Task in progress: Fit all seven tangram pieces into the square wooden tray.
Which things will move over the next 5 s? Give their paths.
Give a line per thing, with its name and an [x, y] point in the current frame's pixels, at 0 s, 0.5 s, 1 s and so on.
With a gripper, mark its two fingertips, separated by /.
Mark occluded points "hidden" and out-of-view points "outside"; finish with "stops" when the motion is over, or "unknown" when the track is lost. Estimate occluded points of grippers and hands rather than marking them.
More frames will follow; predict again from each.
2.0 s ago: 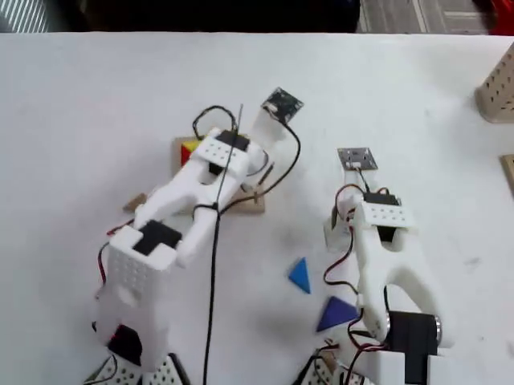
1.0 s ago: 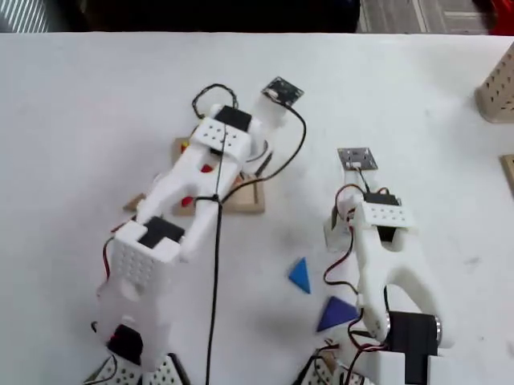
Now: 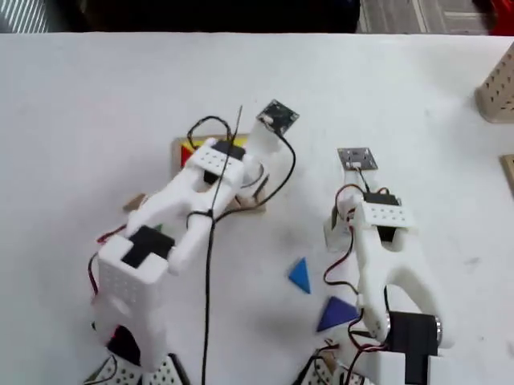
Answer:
left gripper: [240, 189]/[251, 197] [239, 180]/[251, 186] [232, 175]/[243, 181] [222, 172]/[233, 177] [223, 172]/[234, 177] [227, 171]/[237, 176] [234, 179]/[245, 184] [244, 190]/[254, 196] [246, 181]/[256, 187] [240, 173]/[251, 178] [221, 190]/[232, 195]

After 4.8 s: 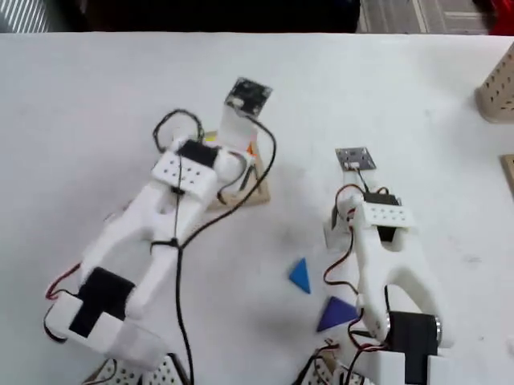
square wooden tray: [218, 168] [218, 169] [218, 170] [222, 193] [224, 208] stops
large red triangle: hidden [194, 172] [194, 173] [196, 194] [198, 208] stops
large yellow triangle: [214, 145] [214, 145] [214, 146] [218, 168] [222, 183] stops
orange parallelogram: [242, 156] [242, 156] [242, 157] [246, 181] [249, 197] stops
left gripper: [224, 184]/[235, 189] [217, 200]/[227, 202] [213, 208]/[223, 209] [213, 229]/[223, 232] [196, 238]/[212, 242] [166, 230]/[194, 234] [136, 221]/[176, 226] [131, 220]/[169, 226] [131, 218]/[166, 222] [131, 214]/[164, 216] [158, 213]/[188, 219]

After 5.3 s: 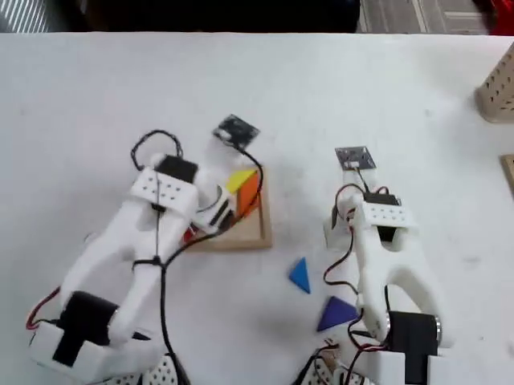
left gripper: [198, 215]/[226, 229] [210, 217]/[234, 233] [169, 220]/[191, 232] [128, 222]/[148, 232] [100, 231]/[117, 234] [90, 232]/[105, 230] [89, 229]/[103, 227] [90, 229]/[105, 227] stops
right gripper: [342, 234]/[333, 233] [342, 234]/[333, 233] [342, 234]/[333, 232] [343, 233]/[333, 231] [309, 236]/[300, 238] [266, 240]/[257, 247] [252, 242]/[244, 249] [252, 242]/[244, 249] [252, 242]/[244, 249] [252, 242]/[244, 249] [243, 238]/[234, 245]

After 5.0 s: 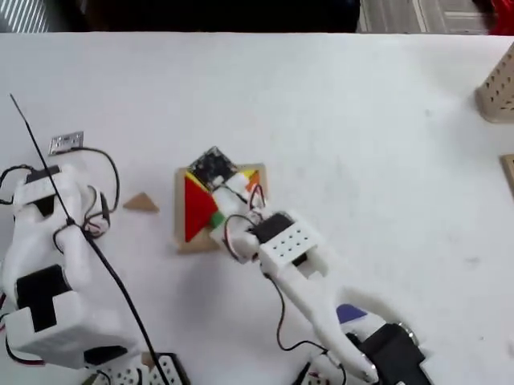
right gripper: [243, 238]/[234, 245] [245, 238]/[237, 246] [241, 227]/[233, 234] [233, 221]/[225, 229] [246, 245]/[238, 253] [250, 254]/[243, 262] [249, 254]/[242, 262] [243, 255]/[236, 263] [227, 244]/[221, 252] [248, 244]/[240, 252] [244, 244]/[236, 252]

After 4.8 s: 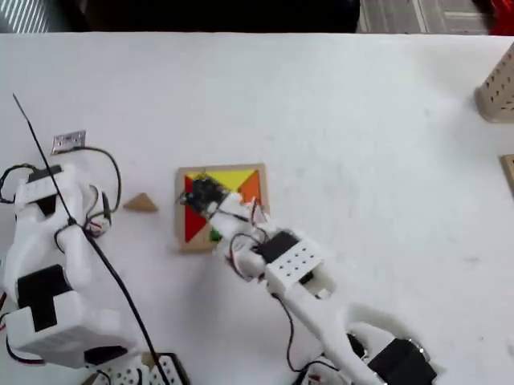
right gripper: [247, 251]/[239, 259] [239, 233]/[232, 241] [243, 243]/[235, 251] [233, 240]/[226, 248] [229, 234]/[222, 242] [236, 227]/[229, 235] [242, 222]/[235, 230] [240, 232]/[233, 240] [241, 240]/[234, 248] stops

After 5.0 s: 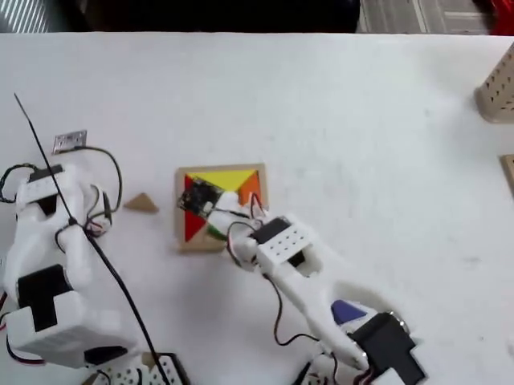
left gripper: [95, 229]/[109, 225] [95, 229]/[109, 225] [95, 229]/[109, 225] [95, 229]/[109, 225] [95, 229]/[109, 225] [95, 229]/[109, 225] [96, 230]/[113, 229] [109, 221]/[137, 218] [118, 215]/[156, 200] [118, 214]/[158, 184] [122, 208]/[145, 193]
right gripper: [243, 241]/[236, 249] [230, 234]/[223, 242] [235, 233]/[229, 241] [238, 226]/[231, 234] [240, 218]/[233, 226] [263, 211]/[255, 218] [301, 239]/[290, 245] [318, 246]/[307, 250] [325, 246]/[313, 250] stops

